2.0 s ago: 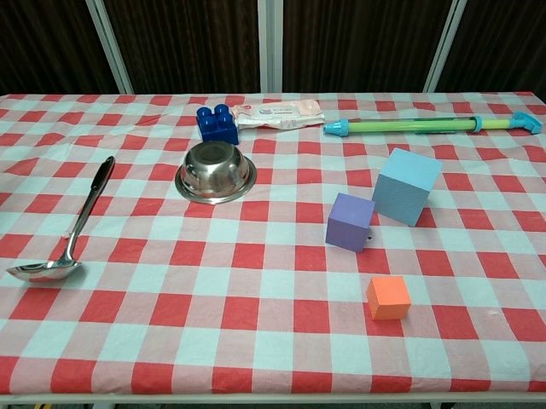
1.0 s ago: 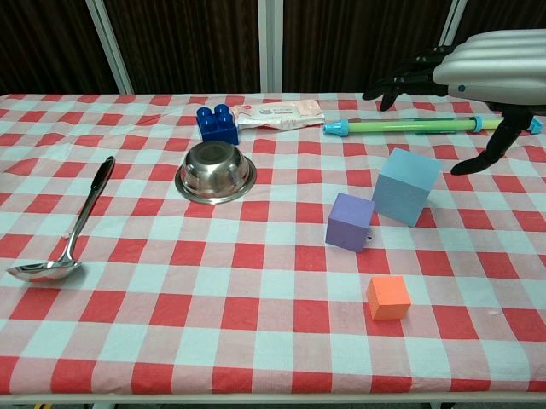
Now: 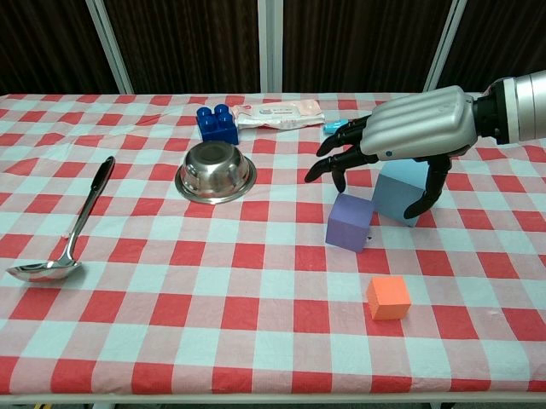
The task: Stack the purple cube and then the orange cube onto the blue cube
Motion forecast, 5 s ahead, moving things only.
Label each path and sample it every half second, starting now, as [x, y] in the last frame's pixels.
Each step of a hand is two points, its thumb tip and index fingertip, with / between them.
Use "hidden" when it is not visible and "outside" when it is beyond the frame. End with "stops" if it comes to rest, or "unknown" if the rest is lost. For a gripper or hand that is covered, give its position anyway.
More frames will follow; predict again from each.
purple cube: [350, 222] [343, 221] [350, 225] [350, 225] [351, 225] [352, 224] [353, 182] [398, 136] [443, 130] [439, 142] [430, 150]
five-fingered robot hand: [406, 215]/[306, 180] [390, 218]/[292, 187] [386, 215]/[290, 187] [382, 222]/[288, 195] [378, 223]/[288, 195] [374, 219]/[288, 191] [377, 178]/[292, 137] [424, 132]/[339, 81] [470, 125]/[386, 73] [465, 137]/[385, 88] [454, 145]/[372, 102]

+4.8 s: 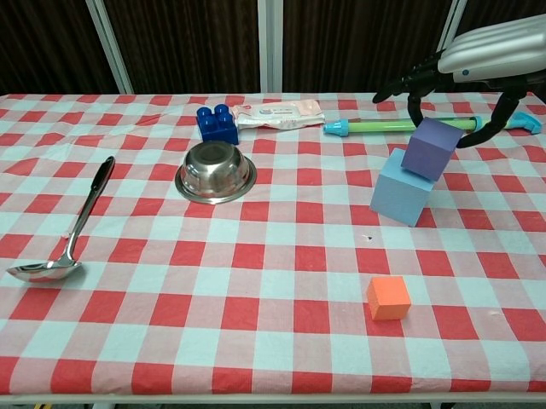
purple cube: [433, 149] [425, 152] [422, 152] [421, 152] hidden hidden [421, 152] stops
five-fingered robot hand: [457, 144]/[375, 101] [450, 147]/[368, 105] [453, 146]/[364, 100] [451, 138]/[347, 84] [436, 184]/[322, 144] [422, 258]/[305, 243] [427, 285]/[311, 274] [418, 296]/[305, 287] [422, 292]/[312, 288] [417, 296]/[311, 294] [410, 299]/[309, 298]

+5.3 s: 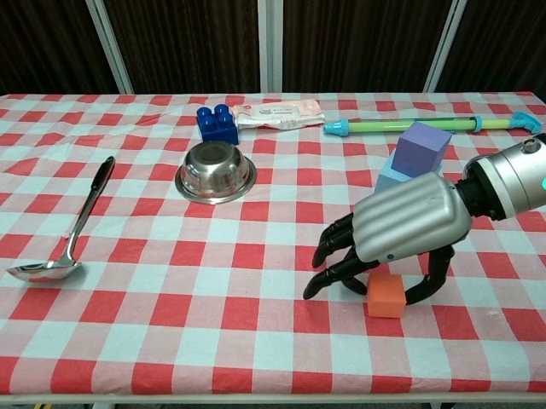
orange cube: [386, 296] [371, 262] [344, 115] [386, 76] [418, 79] [433, 97] [441, 114] [436, 119] [431, 121] stops
five-fingered robot hand: [405, 298]/[305, 297] [390, 266]/[291, 252] [357, 125]/[272, 75] [395, 85]/[317, 37] [428, 87]/[349, 44] [444, 104]/[364, 64] [452, 121]/[372, 82] [447, 126]/[370, 86] [443, 129]/[366, 89] [447, 134]/[364, 93] [456, 112]/[369, 61]

